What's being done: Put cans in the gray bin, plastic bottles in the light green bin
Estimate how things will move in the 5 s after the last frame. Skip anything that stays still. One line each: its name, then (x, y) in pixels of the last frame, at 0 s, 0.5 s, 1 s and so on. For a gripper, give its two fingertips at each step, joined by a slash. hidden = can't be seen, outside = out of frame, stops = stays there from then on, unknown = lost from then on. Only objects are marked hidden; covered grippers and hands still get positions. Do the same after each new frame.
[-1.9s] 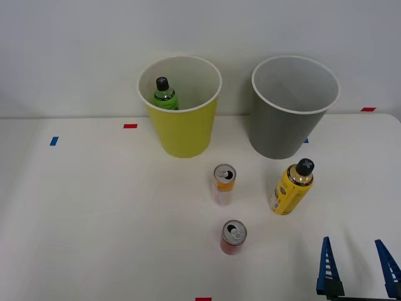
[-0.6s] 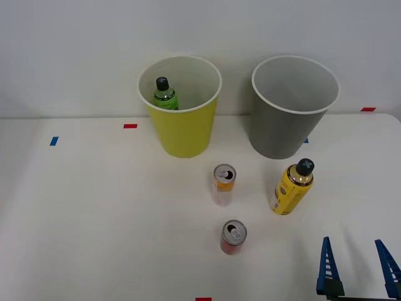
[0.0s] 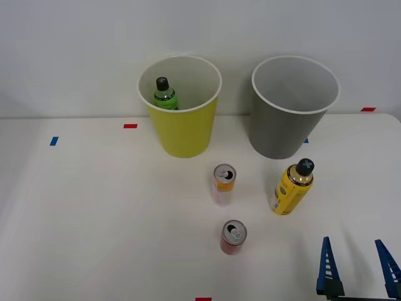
robot's right gripper: (329, 242)/(376, 245) (329, 242)/(376, 245) (329, 242)/(376, 245) (325, 249)/(370, 252) (318, 250)/(364, 248) (314, 242)/(359, 238) (302, 220)/(345, 213) (295, 207)/(336, 199) (275, 196)/(316, 188) (269, 180)/(308, 174) (267, 175)/(306, 169)

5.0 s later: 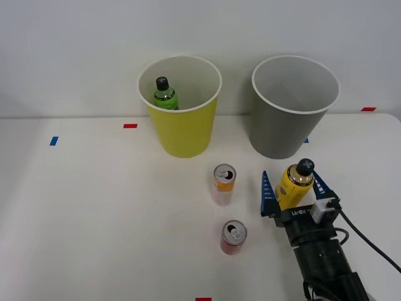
yellow plastic bottle with black cap: (292, 187) (292, 187) (294, 187) (295, 184) (306, 175) (319, 165) (315, 104) (259, 60) (216, 43) (188, 39) (191, 59)
robot's right gripper: (267, 175)/(306, 169) (267, 174)/(306, 168) (275, 173)/(302, 169) (287, 170)/(295, 169) (301, 172)/(310, 171) (311, 154)/(319, 152) (306, 85)/(312, 85) (253, 39)/(260, 40) (206, 6)/(214, 9) (179, 18)/(187, 18) (180, 22)/(188, 21)

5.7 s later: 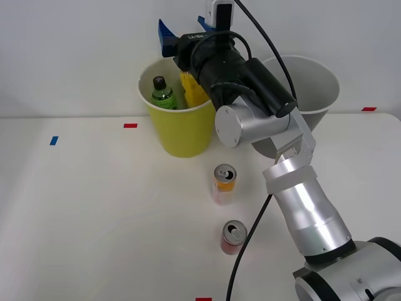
yellow plastic bottle with black cap: (195, 87) (181, 122) (177, 122) (179, 122) (189, 119) stops
robot's right gripper: (164, 24)/(198, 21) (157, 23)/(200, 19) (154, 21)/(198, 17) (151, 5)/(197, 3) (172, 12)/(215, 6) (199, 39)/(241, 34) (254, 93)/(298, 85) (303, 132)/(356, 124) (342, 167)/(400, 163) (348, 187)/(400, 193) (347, 193)/(396, 205)

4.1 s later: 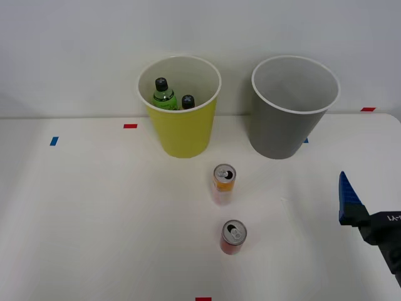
robot's right gripper: (346, 177)/outside (346, 192)/(396, 201) (346, 192)/(395, 202) (345, 195)/(386, 209) (343, 200)/(378, 213) (332, 215)/(379, 218) (330, 217)/(379, 219) (330, 227)/(373, 228) (323, 235)/(375, 231) (350, 246)/outside (353, 255)/outside

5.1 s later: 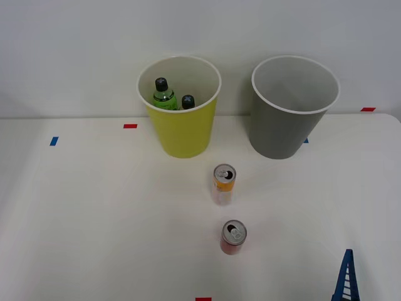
robot's right gripper: (352, 255)/outside (337, 255)/(397, 260) (324, 258)/(384, 259) (321, 259)/(380, 259) (317, 260)/(374, 257) (315, 257)/(369, 254) (318, 257)/(372, 254) (321, 258)/(375, 255) stops

